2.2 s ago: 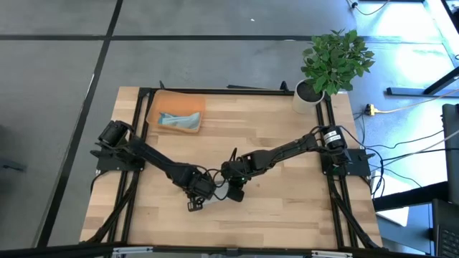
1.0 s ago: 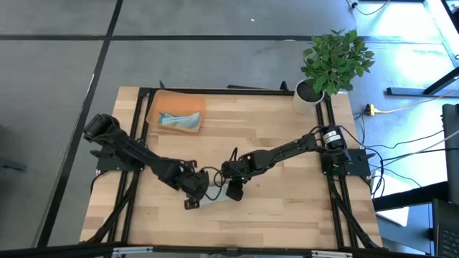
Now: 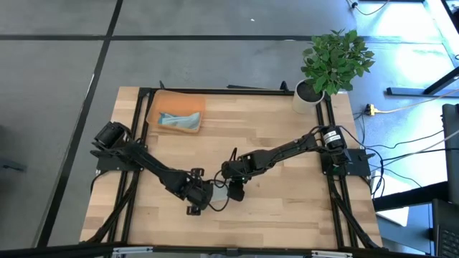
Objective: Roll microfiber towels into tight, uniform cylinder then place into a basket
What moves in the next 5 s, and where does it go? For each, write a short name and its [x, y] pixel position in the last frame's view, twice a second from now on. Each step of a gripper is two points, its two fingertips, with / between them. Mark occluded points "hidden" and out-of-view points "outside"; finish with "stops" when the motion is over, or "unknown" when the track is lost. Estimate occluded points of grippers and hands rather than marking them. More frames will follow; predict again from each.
light gray microfiber towel: [217, 192] [217, 192] [217, 192] [218, 191] [218, 191] [218, 191] [219, 190] [220, 190] [222, 189] stops
robot's left gripper: [205, 191]/[204, 195] [204, 191]/[204, 195] [204, 191]/[204, 195] [204, 191]/[204, 195] [204, 191]/[204, 195] [205, 192]/[205, 196] [206, 191]/[206, 195] [206, 190]/[206, 194] [207, 190]/[207, 194] [211, 192]/[211, 196] [212, 185]/[212, 193]
robot's right gripper: [231, 188]/[233, 181] [231, 188]/[232, 181] [232, 187]/[232, 183] [239, 186]/[239, 179] [247, 171]/[247, 164] [257, 186]/[256, 179] stops

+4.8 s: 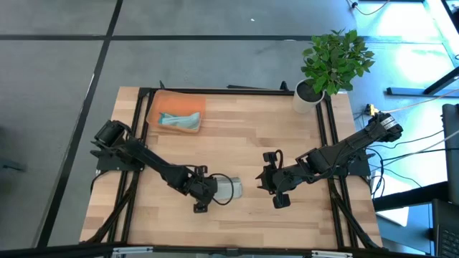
light gray microfiber towel: [225, 188] [225, 188] [225, 188] [225, 188] [225, 188] [225, 188] [226, 187] [226, 186] [218, 165] [211, 145] [203, 125]
robot's left gripper: [211, 189]/[211, 194] [213, 181]/[213, 194] [220, 178]/[218, 197] [221, 179]/[220, 198] [221, 179]/[221, 197] [221, 178]/[221, 194] [221, 180]/[221, 190] [221, 183]/[221, 187] [224, 184]/[224, 186] [217, 162]/[217, 164] [199, 127]/[199, 129]
robot's right gripper: [259, 187]/[257, 180] [258, 188]/[256, 180] [258, 188]/[256, 180] [258, 188]/[256, 180] [258, 188]/[256, 180] [258, 188]/[256, 180] [258, 188]/[256, 180] [258, 188]/[256, 180] [258, 188]/[256, 180] [257, 187]/[256, 180] [254, 177]/[254, 169]

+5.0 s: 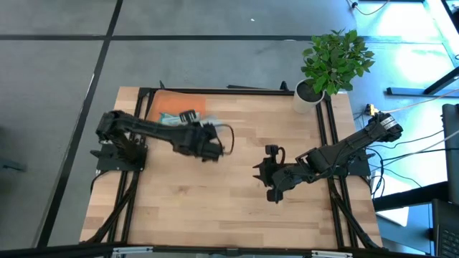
light gray microfiber towel: [203, 125] [194, 115] [184, 106] [182, 105] [182, 109] stops
robot's left gripper: [199, 127]/[199, 129] [186, 106]/[187, 107] [180, 100]/[180, 101] [187, 101]/[187, 102] [182, 109]/[182, 111] [182, 110]/[182, 111] [184, 111]/[184, 113] [184, 112]/[184, 113] [184, 108]/[184, 116] [182, 102]/[183, 114] [194, 105]/[194, 117]
robot's right gripper: [254, 177]/[254, 169] [250, 164]/[252, 156] [242, 148]/[243, 140] [234, 136]/[235, 129] [234, 132]/[235, 124] stops

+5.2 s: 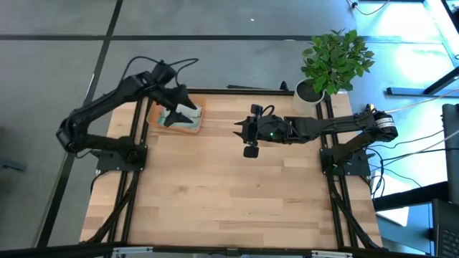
robot's left gripper: [197, 110]/[193, 122] [191, 116]/[189, 131] [182, 123]/[182, 139] [179, 124]/[180, 140] [175, 124]/[177, 139] [175, 126]/[178, 140] [181, 135]/[182, 149] stops
robot's right gripper: [234, 132]/[235, 124] [234, 132]/[235, 124] [234, 129]/[236, 122] [250, 141]/[250, 140] [281, 145]/[281, 144] [291, 149]/[291, 149] [288, 157]/[287, 157] stops

